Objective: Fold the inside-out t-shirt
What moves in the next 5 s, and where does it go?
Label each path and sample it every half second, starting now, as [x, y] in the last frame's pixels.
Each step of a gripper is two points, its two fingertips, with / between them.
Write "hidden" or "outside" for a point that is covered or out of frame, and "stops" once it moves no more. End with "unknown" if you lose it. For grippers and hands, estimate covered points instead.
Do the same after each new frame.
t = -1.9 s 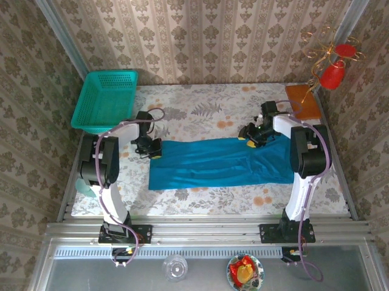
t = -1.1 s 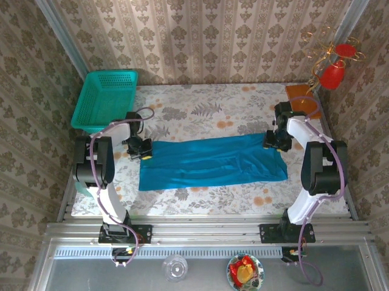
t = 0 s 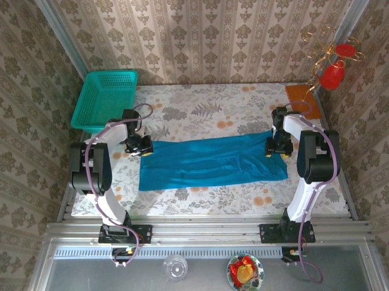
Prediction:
blue t-shirt: [213, 161] [213, 161] [213, 161] [216, 161] [232, 160] [233, 160] [222, 161] [214, 161] [208, 162] [205, 162] [203, 162]
robot's left gripper: [150, 153]/[151, 153] [149, 153]/[150, 153] [148, 154]/[150, 153] [148, 153]/[149, 153] [157, 157]/[158, 157] [167, 163]/[167, 163] stops
robot's right gripper: [270, 156]/[282, 157] [271, 157]/[282, 158] [273, 157]/[276, 157] [276, 158]/[277, 158] [302, 149]/[302, 149] [271, 148]/[271, 148] [240, 155]/[240, 155] [213, 153]/[213, 153] [194, 155]/[194, 155] [189, 156]/[189, 156] [185, 155]/[185, 155]

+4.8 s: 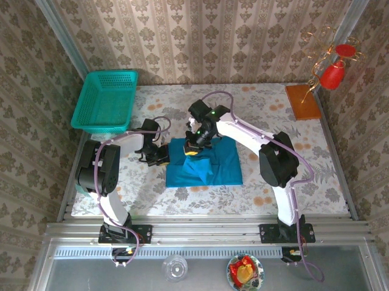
robot's left gripper: [169, 163]/[169, 163] [172, 162]/[174, 162] [182, 159]/[186, 157] [184, 171]/[186, 170] [176, 178]/[178, 177] [167, 156]/[171, 154] [173, 147]/[178, 147] [184, 151]/[191, 154] [187, 147]/[196, 152] [179, 147]/[180, 148] [159, 137]/[165, 137]
robot's right gripper: [187, 154]/[187, 154] [182, 153]/[182, 153] [183, 151]/[183, 151] [179, 151]/[181, 152] [173, 149]/[180, 150] [194, 160]/[197, 160] [192, 167]/[194, 167] [217, 155]/[219, 156] [217, 156]/[220, 157] [218, 156]/[220, 158] [217, 159]/[220, 161]

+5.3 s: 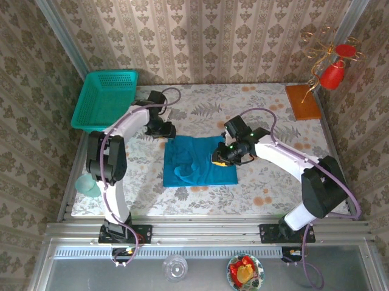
blue t-shirt: [201, 161] [200, 161] [198, 161] [198, 161] [197, 161] [196, 162] [196, 162] [194, 162] [188, 161] [190, 161] [197, 161]
robot's left gripper: [165, 138]/[173, 138] [167, 144]/[169, 144] [158, 143]/[164, 142] [171, 164]/[178, 165] [162, 182]/[166, 182] [158, 166]/[164, 164] [159, 171]/[165, 170] [160, 171]/[160, 171] [154, 158]/[157, 158] [166, 175]/[167, 175] [171, 156]/[172, 156]
robot's right gripper: [213, 162]/[217, 163] [209, 161]/[213, 163] [208, 164]/[212, 165] [207, 163]/[211, 164] [208, 164]/[211, 165] [214, 163]/[218, 164] [215, 164]/[219, 165] [224, 171]/[227, 171] [219, 152]/[223, 153] [214, 147]/[216, 148] [226, 171]/[229, 172]

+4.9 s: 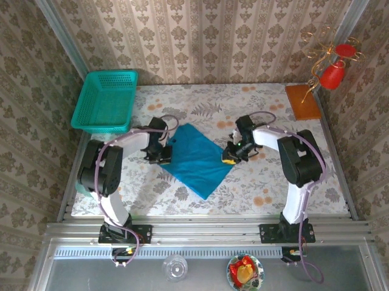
blue t-shirt: [196, 161] [198, 165] [199, 169] stops
robot's left gripper: [168, 163]/[168, 162] [179, 146]/[180, 146] [191, 154]/[193, 154] [188, 171]/[190, 171] stops
robot's right gripper: [223, 161]/[226, 162] [216, 194]/[219, 194] [225, 150]/[229, 151] [222, 142]/[228, 144] [219, 141]/[219, 141] [222, 143]/[222, 143] [222, 140]/[226, 141] [221, 141]/[227, 143] [221, 143]/[225, 144] [223, 143]/[223, 143] [221, 140]/[228, 142]

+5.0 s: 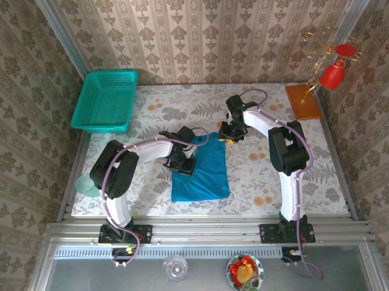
robot's left gripper: [189, 174]/[190, 174] [189, 174]/[190, 174] [189, 174]/[190, 174] [189, 174]/[190, 174] [192, 172]/[194, 173] [169, 145]/[175, 144] [174, 149]/[178, 147] [180, 143]/[180, 143] [179, 142]/[181, 142] stops

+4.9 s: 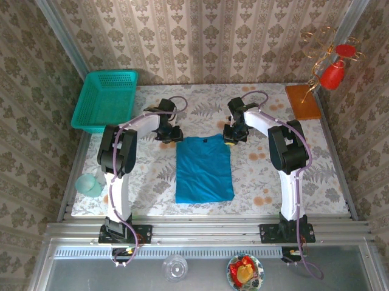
blue t-shirt: [204, 170] [204, 170] [205, 170] [205, 152] [204, 123] [204, 96] [203, 150] [201, 163] [196, 159] [198, 159] [199, 159]
robot's left gripper: [176, 142]/[181, 141] [181, 142]/[185, 142] [185, 142]/[185, 142] [177, 130]/[177, 130] [173, 76]/[173, 76] [173, 100]/[173, 100] [174, 154]/[174, 154] [170, 163]/[170, 163] [170, 145]/[171, 145] [177, 140]/[177, 140] [179, 142]/[180, 142]
robot's right gripper: [228, 143]/[228, 143] [228, 143]/[228, 143] [229, 144]/[229, 144] [228, 132]/[229, 132] [231, 85]/[231, 85] [234, 97]/[234, 97] [231, 158]/[231, 158] [230, 170]/[230, 170] [225, 152]/[226, 152] [227, 155]/[227, 155] [228, 158]/[228, 158]

